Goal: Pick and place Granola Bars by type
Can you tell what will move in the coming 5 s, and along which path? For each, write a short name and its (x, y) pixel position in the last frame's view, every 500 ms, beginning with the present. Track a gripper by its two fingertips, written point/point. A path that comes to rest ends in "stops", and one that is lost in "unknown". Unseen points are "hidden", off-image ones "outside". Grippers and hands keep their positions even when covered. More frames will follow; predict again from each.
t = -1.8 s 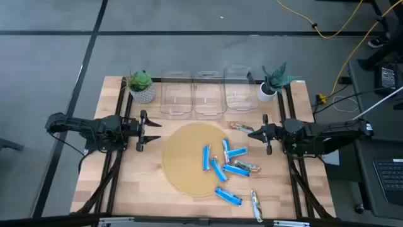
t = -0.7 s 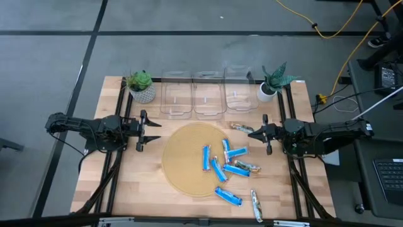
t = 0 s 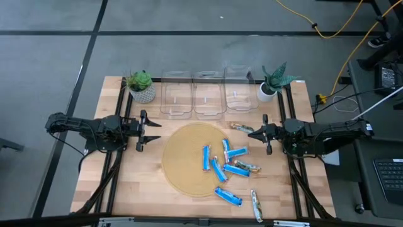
robot's left gripper: (162, 127)/(161, 137) (162, 127)/(161, 137) (162, 127)/(161, 137) (162, 126)/(161, 136) (157, 118)/(156, 126) stops
robot's right gripper: (248, 136)/(248, 135) (248, 136)/(248, 135) (248, 136)/(248, 135) (248, 136)/(248, 135) (248, 135)/(248, 135) (248, 134)/(248, 134) (249, 132)/(249, 131) (250, 130)/(250, 128) (251, 131)/(253, 122) (247, 138)/(252, 128) (248, 134)/(252, 125)

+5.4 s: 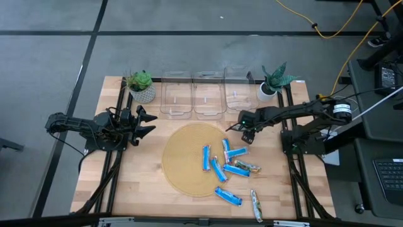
silver and gold granola bar: (242, 128) (242, 128) (244, 108) (246, 87) (244, 82) (239, 87) (234, 92) stops
robot's right gripper: (246, 134)/(251, 126) (247, 135)/(248, 134) (241, 124)/(241, 123) (249, 95)/(249, 94) (250, 77)/(250, 77) (243, 86)/(244, 85) (241, 90)/(241, 90) (240, 93)/(242, 92) (236, 92)/(240, 89) (239, 107)/(243, 103) (249, 146)/(250, 140)

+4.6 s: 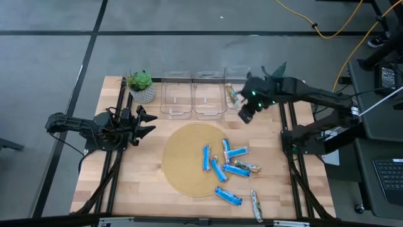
silver and gold granola bar: (247, 166) (247, 166) (247, 166) (247, 166) (247, 166) (247, 166) (247, 167) (247, 166) (240, 152) (233, 121) (237, 93)
blue granola bar: (236, 170) (236, 170) (236, 170) (236, 170) (236, 170) (236, 170) (236, 173) (236, 178) stops
robot's right gripper: (240, 113)/(244, 109) (251, 153)/(252, 146) (261, 167)/(262, 160) (259, 177)/(262, 169) (255, 173)/(260, 162) (254, 173)/(259, 162) (257, 167)/(259, 164) (258, 168)/(259, 165) (249, 155)/(250, 153) (241, 125)/(242, 124) (249, 95)/(250, 94)

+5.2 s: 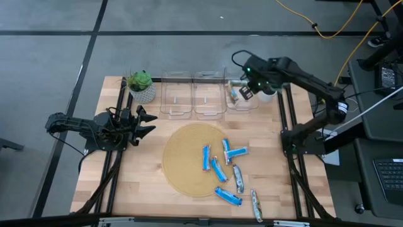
silver and gold granola bar: (240, 83) (238, 84) (238, 84) (239, 92) (239, 95) stops
robot's right gripper: (251, 88)/(253, 87) (246, 87)/(248, 85) (248, 84)/(249, 83) (247, 91)/(250, 89) (245, 93)/(247, 91) (238, 95)/(240, 92) (241, 109)/(243, 106) (247, 155)/(249, 152) (249, 188)/(253, 186) (254, 202)/(258, 201) (248, 203)/(261, 199)

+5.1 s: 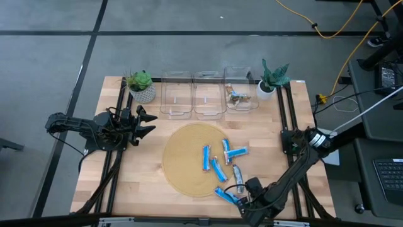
silver and gold granola bar: hidden hidden hidden hidden hidden hidden (249, 141) (248, 119) (246, 93) (247, 71) (242, 77)
robot's right gripper: (248, 203)/(262, 198) (249, 202)/(261, 198) (250, 202)/(258, 200) (253, 202)/(255, 201) (253, 190)/(255, 190) (243, 164)/(245, 163) (242, 143)/(243, 142) (242, 119)/(244, 118) (238, 91)/(239, 90) (239, 69)/(240, 68) (235, 75)/(236, 74)

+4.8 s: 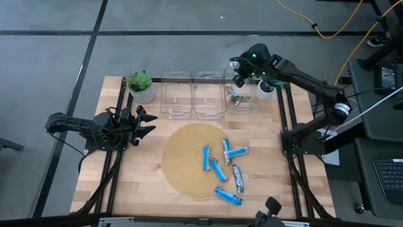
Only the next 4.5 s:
silver and gold granola bar: (232, 94) (232, 94) (232, 94) (232, 95) (232, 98) (232, 101) stops
silver and gold granola bar: (239, 97) (239, 97) (239, 97) (239, 97) hidden hidden hidden (240, 105) stops
silver and gold granola bar: (243, 72) (239, 84) (240, 93) (239, 100) (238, 105) (238, 109) (237, 112) stops
robot's right gripper: (235, 70)/(236, 69) (236, 82)/(236, 82) (237, 93)/(238, 93) (235, 103)/(236, 102) (235, 112)/(236, 110) (235, 114)/(236, 113) (237, 112)/(239, 110) (242, 101)/(244, 99) (244, 111)/(245, 109) (240, 127)/(240, 124)

